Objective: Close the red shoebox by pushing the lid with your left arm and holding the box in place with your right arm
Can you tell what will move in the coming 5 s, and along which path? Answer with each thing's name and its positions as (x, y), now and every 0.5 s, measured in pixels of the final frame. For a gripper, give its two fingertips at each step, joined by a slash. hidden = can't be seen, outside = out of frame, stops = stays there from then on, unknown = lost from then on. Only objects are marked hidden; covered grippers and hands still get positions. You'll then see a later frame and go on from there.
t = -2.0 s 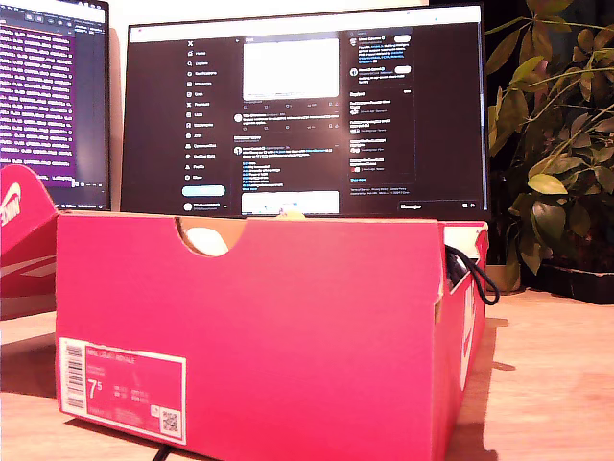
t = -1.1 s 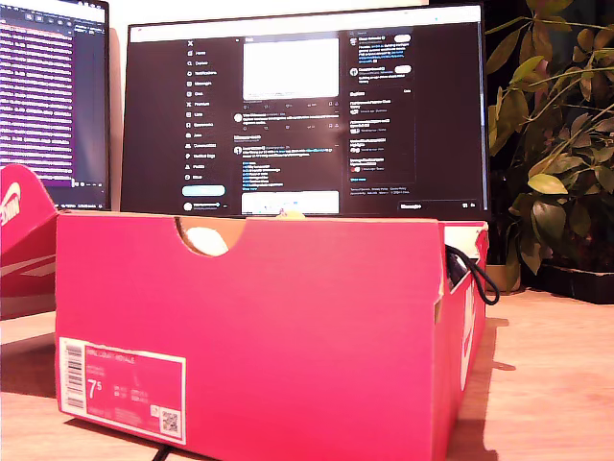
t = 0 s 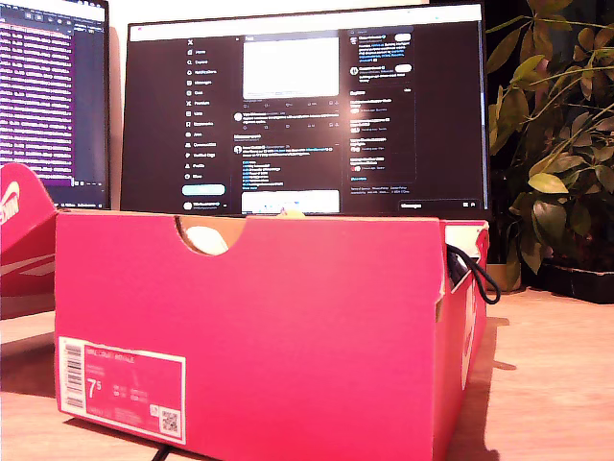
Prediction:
red shoebox: (259, 325) (259, 325) (252, 324) (246, 324) (246, 324) (248, 320) (249, 305) (248, 282) (249, 260) (254, 246) (271, 328)
left gripper: outside outside outside outside outside outside (64, 167)/(68, 163) (119, 104)/(123, 101) (188, 57)/(192, 53) (273, 19)/(277, 15) (351, 26)/(355, 23)
right gripper: outside outside outside (452, 283)/(455, 290) (451, 289)/(454, 297) (452, 290)/(455, 297) (455, 291)/(458, 298) (458, 291)/(460, 299) (463, 288)/(466, 296) (475, 280)/(479, 288) outside

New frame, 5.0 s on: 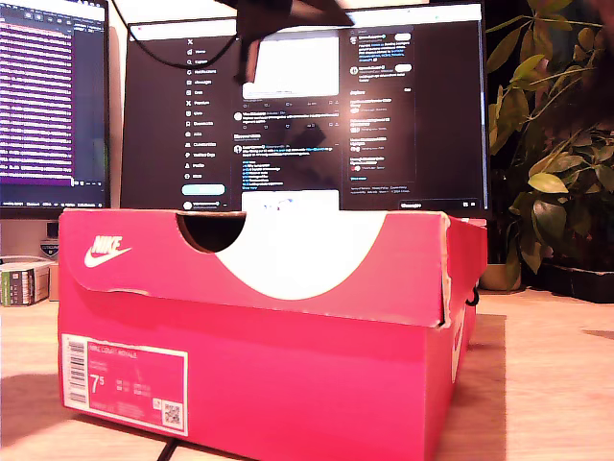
left gripper: (351, 26)/(355, 23) (257, 84)/(262, 79) (237, 96)/(241, 91) (168, 66)/(172, 61) (106, 59)/(110, 54) outside outside outside outside outside outside
right gripper: outside (461, 175)/(465, 181) (449, 201)/(452, 208) (486, 152)/(490, 159) (558, 93)/(562, 99) outside outside outside outside outside outside

